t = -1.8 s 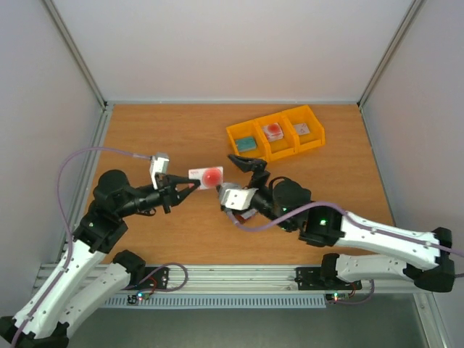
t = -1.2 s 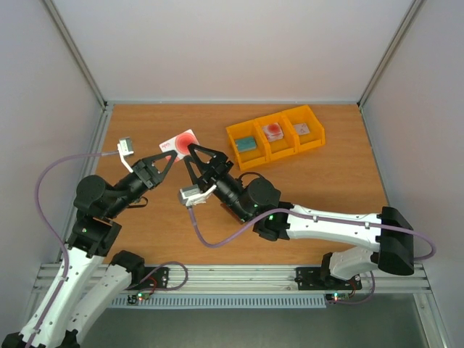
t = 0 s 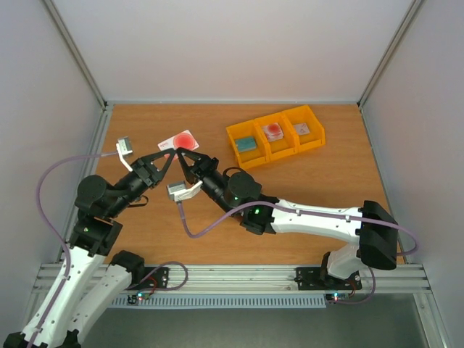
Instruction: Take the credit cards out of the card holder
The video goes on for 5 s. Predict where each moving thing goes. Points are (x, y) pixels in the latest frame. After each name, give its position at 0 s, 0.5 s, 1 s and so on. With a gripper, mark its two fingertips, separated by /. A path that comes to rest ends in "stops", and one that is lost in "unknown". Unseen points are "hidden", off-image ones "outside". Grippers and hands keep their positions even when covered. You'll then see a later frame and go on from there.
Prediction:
white card with red circles: (178, 144) (233, 111) (273, 127) hidden hidden hidden (273, 132) stops
robot's left gripper: (173, 150)/(173, 150) (168, 169)/(174, 160) (154, 189)/(166, 175) (143, 188)/(157, 175) (143, 190)/(158, 176) (142, 191)/(157, 176) (142, 190)/(157, 175) (147, 191)/(161, 177) (171, 210)/(184, 193) (202, 216)/(220, 203) (219, 212)/(237, 201)
robot's right gripper: (176, 152)/(176, 152) (231, 115)/(231, 115) (275, 118)/(275, 118) (270, 120)/(270, 120) (269, 123)/(269, 123) (270, 132)/(264, 121) (275, 118)/(270, 96) (243, 153)/(254, 133) (241, 215)/(250, 203) (233, 218)/(241, 210) (234, 223)/(242, 215)

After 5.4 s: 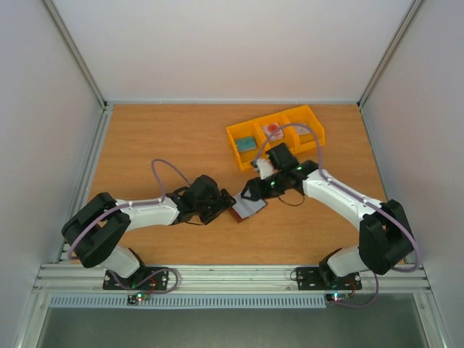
brown card holder with clear sleeves: (246, 204) (245, 204) (245, 199) (233, 196) (224, 193) (225, 193) (225, 193) (226, 193) (227, 191) (228, 191) (232, 188)
robot's left gripper: (219, 212)/(236, 201) (233, 207)/(234, 207) (231, 197)/(231, 197) (212, 191)/(212, 191) (209, 192)/(209, 193) (211, 193)/(212, 193) (212, 192)/(212, 192) (212, 191)/(212, 192) stops
robot's right gripper: (241, 200)/(249, 193) (255, 199)/(264, 195) (261, 179)/(269, 172) (256, 193)/(261, 179) (244, 196)/(249, 182) (236, 197)/(239, 186) (231, 203)/(234, 185) (244, 199)/(246, 188) (248, 190)/(249, 183) (238, 190)/(240, 182) (232, 191)/(232, 188)

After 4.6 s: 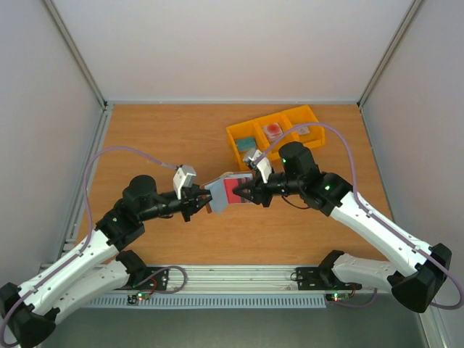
red and white card with black stripe: (236, 191) (241, 187) (240, 181) (225, 189) (224, 195) (224, 197) (224, 197) (219, 196) (210, 192) (210, 186) (210, 174)
brown card holder with clear sleeves: (228, 191) (233, 188) (232, 180) (216, 188) (216, 194) (217, 195) (221, 196) (229, 194) (235, 196) (229, 218) (236, 218)
robot's left gripper: (216, 191)/(216, 191) (210, 185)/(215, 192) (211, 180)/(213, 186) (213, 190)/(214, 192) (215, 195)/(215, 195) (215, 195)/(215, 195) (215, 197)/(215, 197) (213, 199)/(213, 199) (199, 197)/(199, 197) (202, 189)/(202, 189) (201, 175)/(201, 175)
robot's right gripper: (234, 193)/(235, 185) (233, 191)/(234, 189) (232, 183)/(233, 182) (219, 191)/(220, 188) (218, 198)/(218, 196) (227, 205)/(226, 194) (235, 198)/(235, 195) (240, 199)/(240, 196) (245, 198)/(246, 197) (234, 215)/(236, 215) (251, 208)/(259, 204)

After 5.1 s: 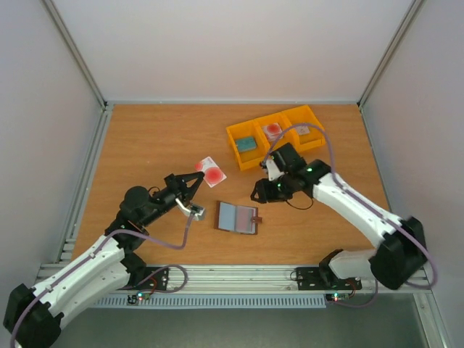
red and white card with black stripe: (210, 172) (215, 175) (225, 187) (240, 223) (242, 253) stops
brown card holder with clear sleeves: (237, 218) (237, 218) (237, 218) (237, 218) (237, 218) (237, 218) (237, 218) (237, 218) (234, 215) (223, 190) (217, 182)
robot's left gripper: (203, 174)/(203, 174) (207, 176)/(207, 176) (208, 183)/(207, 186) (214, 201)/(216, 221) (212, 205)/(216, 218) (207, 233)/(205, 248) (208, 208)/(215, 227) (205, 215)/(223, 215) (223, 214)/(224, 214) (209, 183)/(209, 183) (202, 181)/(202, 182)
robot's right gripper: (250, 201)/(259, 196) (221, 188)/(227, 175) (227, 184)/(227, 184) (243, 221)/(242, 220) (239, 219)/(239, 216) (256, 233)/(264, 225) (252, 221)/(264, 213) (251, 220)/(260, 216) (247, 220)/(254, 216) (243, 193)/(255, 173) (246, 182)/(250, 167)

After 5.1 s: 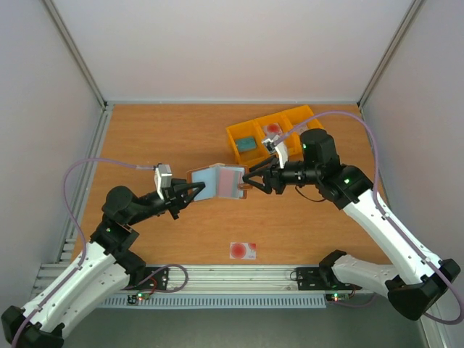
brown card holder with clear sleeves: (217, 183) (214, 180) (214, 181) (214, 181) (218, 177) (218, 178) (221, 189) (222, 194) (223, 192) (230, 193) (229, 191)
robot's left gripper: (202, 181)/(202, 182) (200, 179)/(200, 179) (200, 179)/(200, 180) (199, 179)/(200, 179) (198, 177)/(202, 184) (198, 175)/(204, 186) (202, 185)/(202, 186) (204, 190)/(205, 197) (203, 192)/(204, 203) (203, 188)/(204, 203) (204, 183)/(207, 203)
robot's right gripper: (244, 183)/(247, 170) (229, 190)/(231, 179) (229, 195)/(232, 177) (222, 193)/(226, 173) (215, 181)/(215, 180) (219, 174)/(219, 173) (228, 190)/(228, 189) (228, 198)/(227, 197) (234, 192)/(234, 191) (238, 194)/(238, 193) (235, 191)/(235, 190)

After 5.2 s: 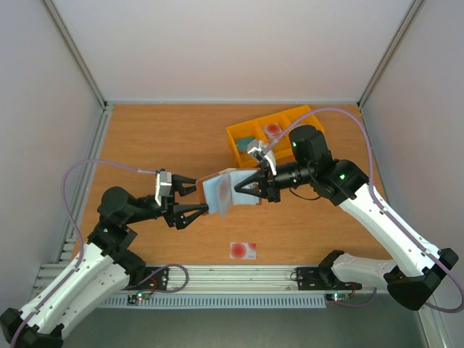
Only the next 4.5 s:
brown card holder with clear sleeves: (229, 191) (230, 187) (226, 187) (220, 188) (208, 182) (204, 184) (209, 189) (218, 186) (217, 182) (203, 187)
robot's left gripper: (204, 182)/(207, 205) (204, 185)/(206, 201) (206, 183)/(208, 192) (208, 187)/(208, 188) (192, 180)/(192, 181) (192, 184)/(192, 185) (202, 190)/(202, 190) (176, 171)/(188, 175) (205, 182)/(208, 188) (204, 187)/(207, 193)
robot's right gripper: (235, 190)/(235, 188) (236, 186)/(236, 185) (236, 187)/(236, 185) (225, 190)/(225, 188) (236, 189)/(243, 171) (229, 195)/(237, 173) (226, 192)/(227, 184) (233, 185)/(234, 183) (220, 183)/(221, 181) (212, 194)/(212, 192)

